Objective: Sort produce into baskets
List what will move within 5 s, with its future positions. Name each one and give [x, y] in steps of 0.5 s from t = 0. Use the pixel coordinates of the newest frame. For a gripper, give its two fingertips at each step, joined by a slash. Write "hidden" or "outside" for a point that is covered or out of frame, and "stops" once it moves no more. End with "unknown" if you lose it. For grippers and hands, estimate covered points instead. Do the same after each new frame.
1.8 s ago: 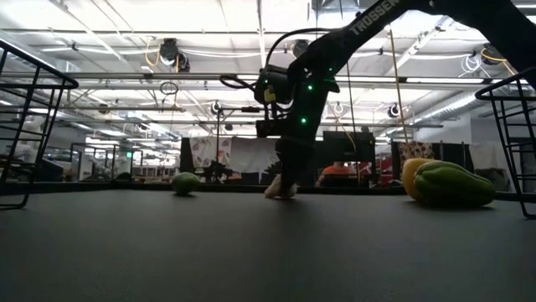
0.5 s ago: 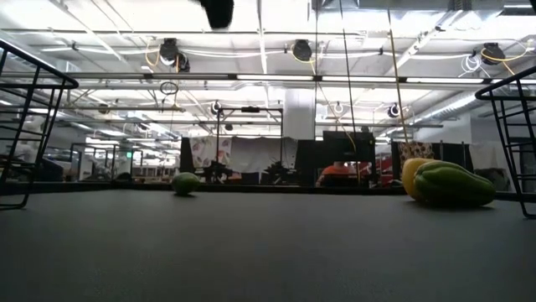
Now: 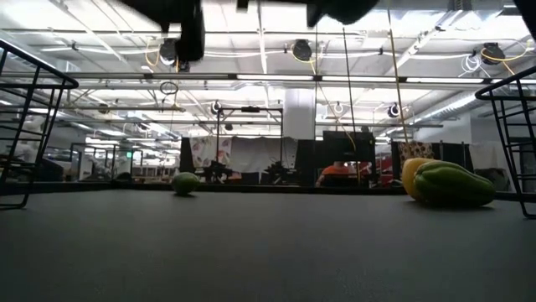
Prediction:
right gripper: outside [21, 32]/[33, 7] [126, 36]/[131, 17] [232, 40]/[229, 28] [338, 44]/[327, 39] [370, 89]/[365, 85] [402, 134]/[404, 132] [416, 155]/[415, 152] [425, 171]/[420, 167] [434, 177]/[427, 173] [444, 182]/[435, 177]

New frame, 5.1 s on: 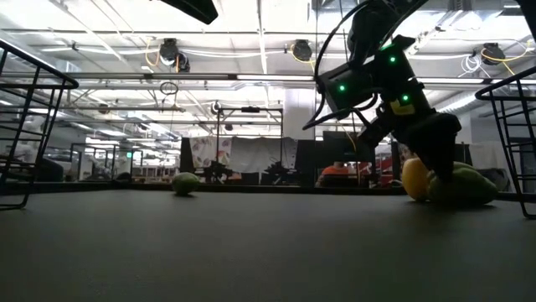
ridged green squash: [461, 184] [467, 182] [477, 183] [486, 185] [487, 185] [490, 185] [482, 185] [350, 136] hidden hidden hidden
left gripper: [209, 24]/[217, 17] [209, 24]/[217, 17] [206, 26]/[214, 18] [203, 27]/[212, 20] [202, 27]/[210, 19] [201, 24]/[209, 17] [201, 24]/[209, 17] [185, 15]/[191, 10] outside outside outside
right gripper: [446, 183]/[437, 178] [442, 181]/[435, 177] [427, 163]/[426, 160] [421, 154]/[425, 150] [455, 191]/[460, 181] [467, 201]/[471, 189] [458, 200]/[463, 189] [332, 134]/[350, 128] outside outside outside

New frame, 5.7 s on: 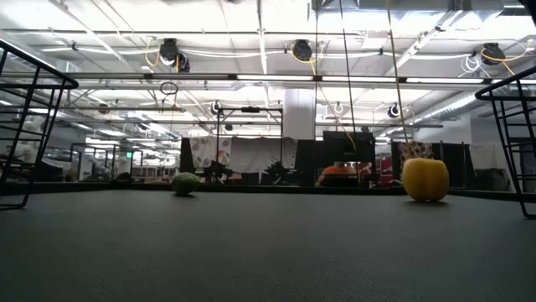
green cucumber: [185, 183] [185, 183] [185, 183] [185, 183] [185, 183] [185, 183] [185, 183] [186, 183] [187, 182] [190, 175] [184, 134]
left gripper: outside [155, 49]/[159, 46] [179, 104]/[190, 103] [190, 146]/[206, 143] [187, 174]/[207, 169] [178, 179]/[206, 178] [172, 182]/[204, 185] [173, 183]/[200, 186] [175, 182]/[197, 185] [179, 175]/[198, 178] [167, 123]/[186, 126]
right gripper: outside [301, 29]/[305, 27] [326, 65]/[331, 64] [355, 64]/[355, 62] [372, 33]/[367, 29] [373, 27]/[368, 23] [374, 22]/[369, 18] stops

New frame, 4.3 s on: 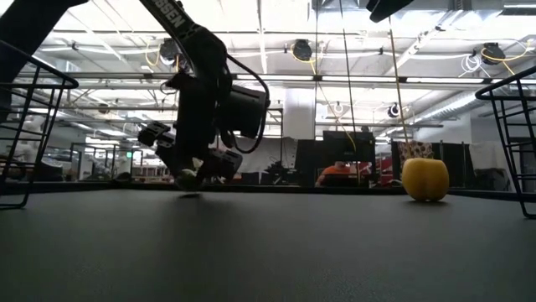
green cucumber: [188, 180] [193, 169] [164, 83] [60, 15] [3, 17] hidden [11, 146] stops
left gripper: [177, 180]/[198, 183] [183, 166]/[198, 169] [146, 65]/[168, 67] outside outside outside outside outside outside outside [190, 24]/[211, 32]
right gripper: [374, 22]/[369, 18] [374, 22]/[368, 18] [373, 22]/[368, 18] [372, 21]/[367, 17] [369, 18]/[363, 14] [362, 16]/[356, 11] [362, 37]/[358, 32] [371, 85]/[373, 82] [385, 114]/[391, 113] [401, 132]/[412, 132] [417, 149]/[433, 151]

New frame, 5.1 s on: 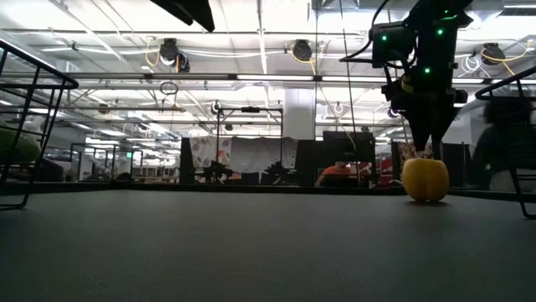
yellow bell pepper: [425, 180] [429, 180] [431, 180] [431, 180] [430, 180] [429, 180] [425, 180] [420, 180] [416, 175] [372, 158] hidden
left gripper: [190, 24]/[211, 32] [190, 24]/[211, 32] [190, 24]/[211, 32] [191, 24]/[212, 32] [192, 24]/[213, 31] [192, 24]/[213, 31] [192, 24]/[213, 31] [192, 24]/[213, 31] [192, 24]/[213, 31] [184, 19]/[204, 22] outside
right gripper: [420, 153]/[437, 154] [423, 161]/[437, 160] [425, 164]/[436, 162] [425, 163]/[435, 162] [425, 163]/[434, 161] [425, 163]/[433, 161] [425, 162]/[432, 161] [425, 162]/[431, 160] [423, 156]/[428, 155] [385, 137]/[391, 137] outside

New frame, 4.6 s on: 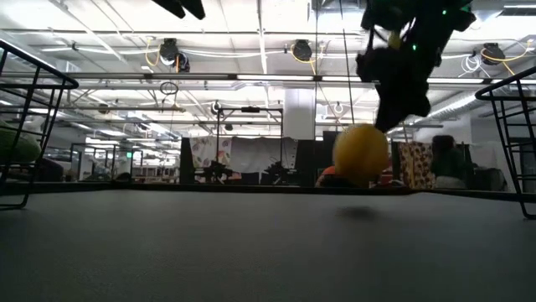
left gripper: [183, 18]/[202, 19] outside outside outside outside outside outside outside [233, 63]/[237, 58] [199, 75]/[202, 70] [171, 82]/[173, 76]
right gripper: [376, 133]/[382, 133] outside outside outside outside outside outside outside [364, 95]/[362, 89] [377, 104]/[375, 98] [387, 105]/[385, 99]

